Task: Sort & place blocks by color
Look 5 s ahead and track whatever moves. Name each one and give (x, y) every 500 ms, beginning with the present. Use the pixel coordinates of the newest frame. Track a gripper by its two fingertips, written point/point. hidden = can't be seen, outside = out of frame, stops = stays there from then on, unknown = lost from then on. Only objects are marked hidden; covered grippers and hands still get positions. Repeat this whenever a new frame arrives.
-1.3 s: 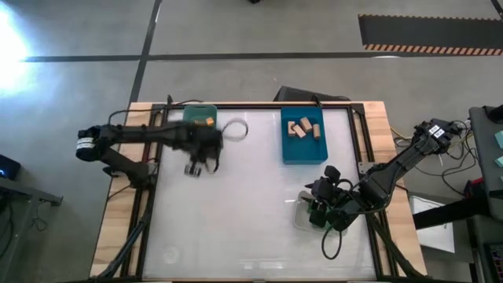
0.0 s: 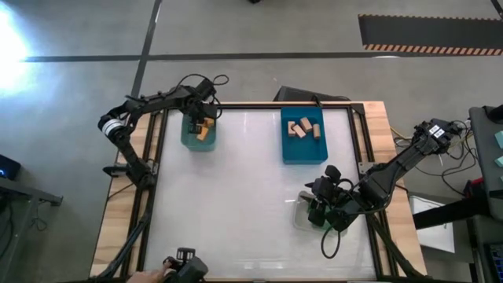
robot's left gripper: (201, 114)/(201, 118) (210, 116)/(211, 120) (227, 155)/(227, 157) (212, 158)/(212, 158) (208, 162)/(208, 162) (205, 163)/(205, 163) (199, 157)/(199, 157) (198, 156)/(198, 156) (200, 158)/(200, 158) (202, 160)/(202, 160) (203, 161)/(203, 161)
robot's right gripper: (301, 196)/(305, 186) (301, 191)/(304, 181) (283, 188)/(285, 177) (286, 167)/(287, 158) (303, 161)/(304, 154) (315, 158)/(316, 152) (320, 164)/(320, 161) (319, 170)/(319, 168) stops

